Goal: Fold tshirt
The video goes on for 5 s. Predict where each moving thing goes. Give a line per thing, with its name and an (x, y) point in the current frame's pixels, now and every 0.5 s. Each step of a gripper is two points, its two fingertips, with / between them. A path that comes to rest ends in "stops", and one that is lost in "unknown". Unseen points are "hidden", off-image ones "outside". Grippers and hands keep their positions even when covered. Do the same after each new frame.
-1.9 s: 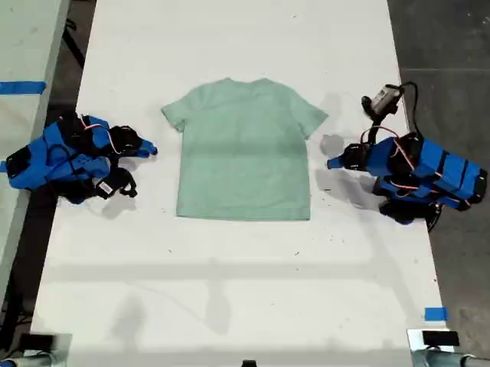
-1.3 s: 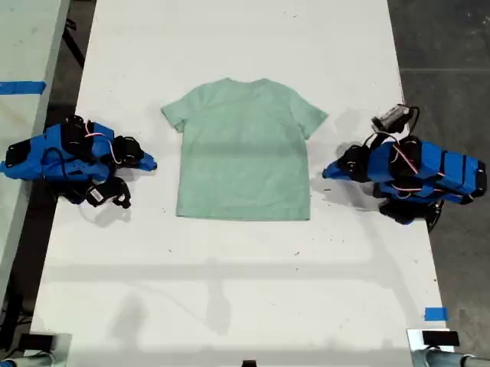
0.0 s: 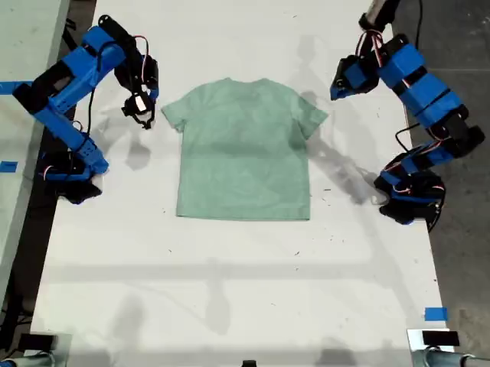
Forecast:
mint green t-shirt: (244, 148) (244, 148) (247, 148) (250, 148) (251, 149) (247, 150) (244, 151) (244, 151) (244, 151) (244, 151) (234, 148)
left gripper: (155, 99)/(152, 103) (156, 96)/(152, 99) (158, 97)/(154, 101) (160, 99)/(156, 103) (162, 101)/(158, 105) (162, 101)/(158, 105) (167, 104)/(157, 107) (180, 108)/(160, 110) (192, 110)/(171, 113) (204, 112)/(182, 115) (194, 103)/(182, 106)
right gripper: (332, 97)/(334, 100) (302, 93)/(329, 98) (307, 100)/(325, 103) (311, 106)/(321, 109) (307, 113)/(311, 114) (268, 119)/(279, 120) (250, 117)/(268, 118) (263, 109)/(285, 110) (274, 108)/(297, 109) (286, 106)/(309, 108) (288, 110)/(311, 112)

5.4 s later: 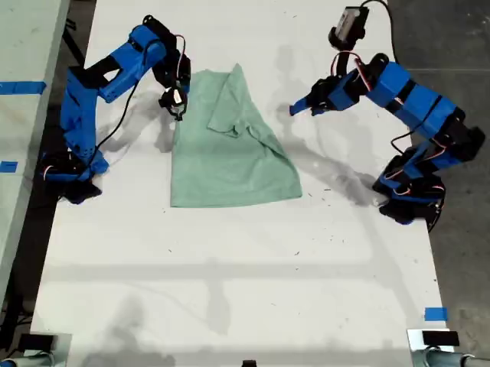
mint green t-shirt: (226, 144) (229, 147) (232, 149) (235, 151) (235, 151) (235, 151) (239, 152) (237, 151) (230, 150) stops
left gripper: (186, 96)/(182, 99) (197, 100)/(181, 102) (207, 104)/(180, 106) (215, 117)/(178, 117) (210, 154)/(175, 152) (212, 159)/(176, 156) (211, 159)/(176, 157) (211, 160)/(176, 157) (211, 161)/(176, 158) (211, 165)/(176, 162) (212, 169)/(177, 166)
right gripper: (290, 112)/(312, 115) (293, 118)/(315, 120) (296, 123)/(318, 125) (296, 133)/(319, 134) (289, 162)/(312, 160) (282, 178)/(303, 175) (289, 181)/(299, 180) (283, 177)/(286, 179) (250, 183)/(253, 184) (252, 179)/(266, 178) (254, 174)/(278, 172)

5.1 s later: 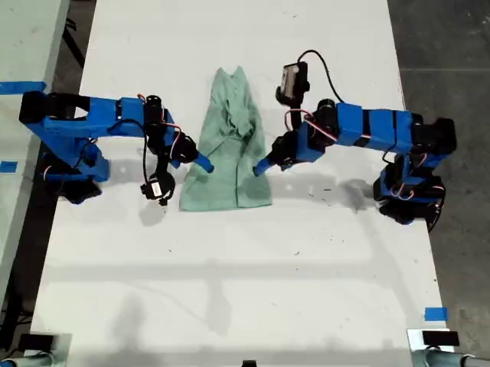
left gripper: (212, 171)/(177, 167) (202, 179)/(179, 179) (184, 180)/(178, 180) (197, 180)/(192, 181) (213, 181)/(206, 182) (232, 182)/(200, 179) (227, 180)/(191, 176) (224, 181)/(185, 176) (220, 185)/(187, 181) (216, 189)/(194, 187) (211, 193)/(201, 193)
right gripper: (254, 173)/(282, 170) (264, 171)/(292, 169) (267, 172)/(295, 170) (269, 173)/(296, 171) (271, 174)/(297, 173) (271, 177)/(297, 176) (256, 183)/(283, 181) (246, 188)/(274, 184) (244, 190)/(269, 187) (245, 193)/(261, 192) (245, 196)/(253, 196)

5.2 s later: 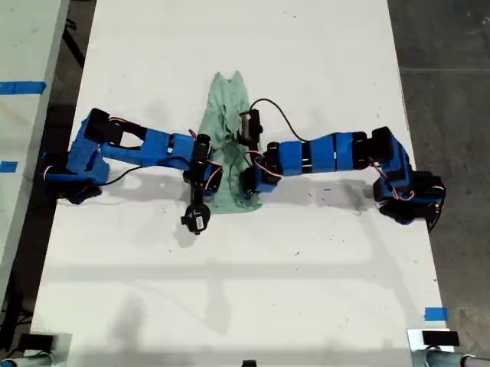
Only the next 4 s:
mint green t-shirt: (230, 148) (230, 148) (236, 164) (235, 140) (238, 122) (239, 115) stops
left gripper: (209, 195)/(204, 196) (211, 194)/(206, 196) (206, 206)/(201, 206) (209, 161)/(204, 162) (211, 112)/(207, 115) (224, 79)/(188, 87) (190, 88)/(166, 97) (166, 141)/(162, 145) (154, 154)/(152, 158)
right gripper: (246, 197)/(250, 198) (245, 196)/(249, 197) (253, 209)/(257, 209) (250, 164)/(254, 164) (256, 116)/(260, 117) (261, 70)/(287, 84) (303, 87)/(320, 98) (320, 148)/(324, 154) (325, 164)/(325, 168)

